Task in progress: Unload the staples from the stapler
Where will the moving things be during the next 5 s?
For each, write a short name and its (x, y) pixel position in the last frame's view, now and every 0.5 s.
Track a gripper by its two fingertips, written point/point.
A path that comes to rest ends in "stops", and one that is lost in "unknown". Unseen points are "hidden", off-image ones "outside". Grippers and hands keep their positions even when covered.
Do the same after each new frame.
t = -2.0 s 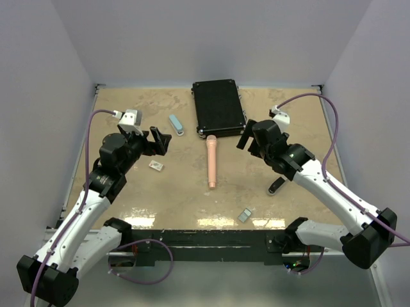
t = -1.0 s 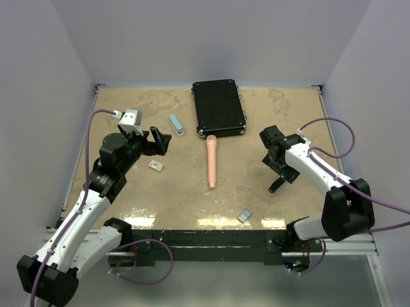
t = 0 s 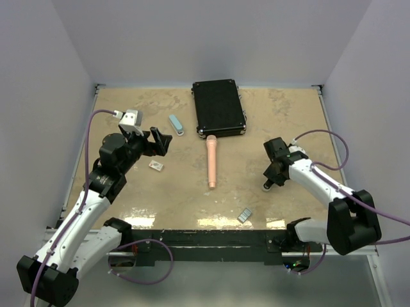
black and grey stapler: (276, 177) (249, 149) (222, 145) (208, 144) (204, 147) (203, 151) (199, 154) (197, 151) (198, 153) (199, 155) (201, 157)
robot's left gripper: (150, 132)/(171, 136) (162, 135)/(179, 139) (186, 144)/(194, 145) (196, 151)/(203, 151) (198, 154)/(204, 154) (203, 157)/(204, 157) (199, 159)/(200, 159) (199, 156)/(199, 156) (197, 159)/(197, 158) (195, 161)/(195, 161) (197, 174)/(198, 174)
robot's right gripper: (270, 177)/(275, 181) (247, 154)/(252, 156) (217, 152)/(221, 152) (210, 152)/(215, 152) (203, 156)/(208, 156) (202, 160)/(208, 160) (202, 161)/(213, 159) (200, 163)/(208, 162) (208, 161)/(212, 161) (212, 144)/(218, 143) (211, 120)/(218, 120)

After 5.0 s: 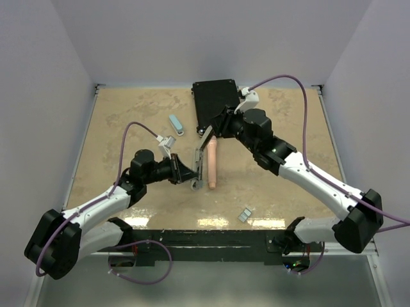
black and grey stapler: (201, 157) (203, 159) (200, 156) (191, 155) (182, 157) (181, 163) (184, 168) (190, 167) (190, 160) (198, 157) (209, 161)
robot's left gripper: (198, 175)/(198, 175) (199, 184)/(200, 184) (197, 182)/(197, 182) (187, 178)/(187, 178) (176, 178)/(176, 178) (175, 184)/(176, 184) (176, 188)/(176, 189) (174, 188)/(175, 188) (183, 178)/(184, 178) (191, 173)/(191, 173) (200, 188)/(200, 188)
robot's right gripper: (211, 119)/(218, 119) (201, 128)/(213, 126) (200, 129)/(215, 127) (205, 144)/(215, 142) (197, 151)/(206, 150) (194, 152)/(202, 151) (184, 150)/(194, 150) (183, 152)/(193, 152) (179, 138)/(189, 138) (198, 133)/(210, 132) (191, 119)/(206, 118)

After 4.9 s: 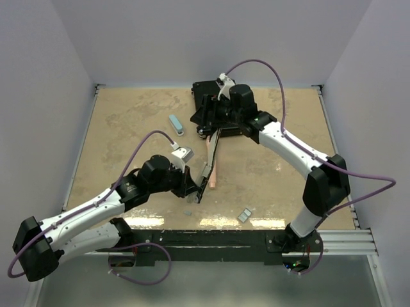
black and grey stapler: (209, 161) (208, 157) (205, 154) (203, 152) (202, 150) (201, 149) (207, 151) (251, 131) (267, 143) (271, 146) (272, 146)
robot's left gripper: (199, 187)/(199, 187) (200, 181)/(201, 181) (202, 178)/(202, 178) (201, 175)/(201, 175) (200, 173)/(201, 173) (200, 173)/(200, 173) (196, 168)/(203, 169) (178, 148)/(197, 153) (149, 144)/(174, 147) (145, 146)/(169, 149) (145, 148)/(169, 148)
robot's right gripper: (191, 120)/(205, 118) (211, 110)/(229, 109) (218, 131)/(232, 130) (201, 149)/(212, 147) (200, 150)/(211, 149) (201, 153)/(203, 153) (204, 155)/(207, 155) (248, 135)/(252, 136) (271, 143)/(274, 144) (269, 144)/(275, 145) (267, 131)/(277, 134)

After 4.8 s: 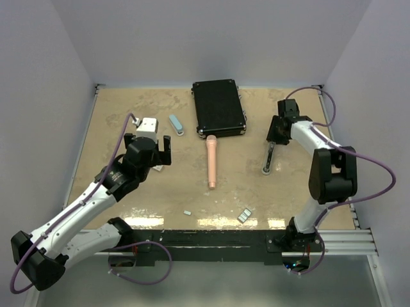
small light blue stapler: (176, 125) (176, 125) (176, 125) (176, 125) (176, 126) (176, 129) (182, 131) (183, 142) (180, 144) (178, 151) (177, 151)
robot's left gripper: (143, 146)/(168, 148) (155, 138)/(174, 133) (168, 127)/(181, 121) (171, 131)/(181, 127) (172, 131)/(179, 128) (172, 134)/(178, 133) (176, 140)/(182, 139) (177, 151)/(183, 150) (176, 155)/(182, 154) (171, 162)/(178, 161) (168, 164)/(175, 163)
robot's right gripper: (269, 140)/(276, 142) (247, 131)/(266, 133) (248, 136)/(267, 136) (247, 138)/(266, 138) (247, 138)/(266, 138) (242, 139)/(260, 138) (209, 152)/(222, 150) (182, 167)/(195, 164) (180, 161)/(190, 160) (186, 163)/(191, 163) (185, 166)/(193, 164)

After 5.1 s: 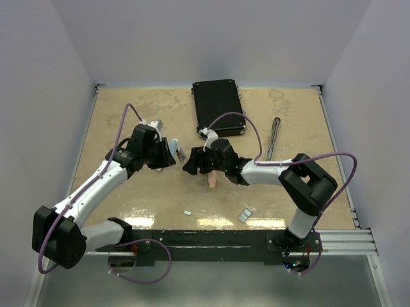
small light blue stapler: (176, 151) (176, 152) (177, 153) (177, 154) (178, 155) (182, 158) (188, 155) (189, 153) (189, 158) (192, 166) (194, 166)
robot's left gripper: (168, 163)/(175, 162) (169, 165)/(175, 165) (170, 166)/(176, 166) (170, 167)/(177, 167) (171, 165)/(177, 165) (170, 155)/(186, 156) (172, 142)/(183, 162) (177, 143)/(185, 164) (184, 143)/(190, 161) (186, 145)/(192, 160) (188, 141)/(194, 157)
robot's right gripper: (183, 168)/(194, 165) (180, 160)/(192, 154) (179, 162)/(188, 157) (180, 163)/(186, 159) (182, 163)/(183, 163) (184, 165)/(186, 164) (189, 163)/(191, 163) (191, 161)/(193, 161) (190, 169)/(192, 168) (195, 178)/(197, 177) (197, 179)/(199, 178)

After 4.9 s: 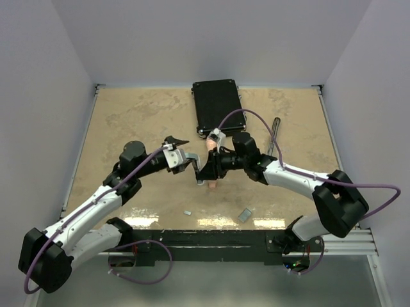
small light blue stapler: (194, 166) (194, 166) (194, 166) (191, 165) (184, 161) (171, 161) (151, 167) (152, 169) (154, 171) (155, 169) (158, 163)
robot's left gripper: (188, 141)/(194, 157) (189, 139)/(196, 158) (193, 142)/(200, 160) (191, 152)/(195, 161) (188, 151)/(191, 157) (167, 146)/(173, 149) (147, 155)/(153, 156) (148, 153)/(153, 156) (149, 154)/(153, 158) (153, 158)/(156, 162) (154, 155)/(157, 160)
robot's right gripper: (197, 179)/(199, 177) (197, 182)/(199, 180) (197, 183)/(198, 181) (195, 183)/(196, 181) (190, 179)/(191, 178) (190, 168)/(197, 163) (191, 168)/(199, 164) (194, 168)/(202, 164) (200, 168)/(208, 163) (203, 168)/(212, 163) (204, 168)/(213, 162)

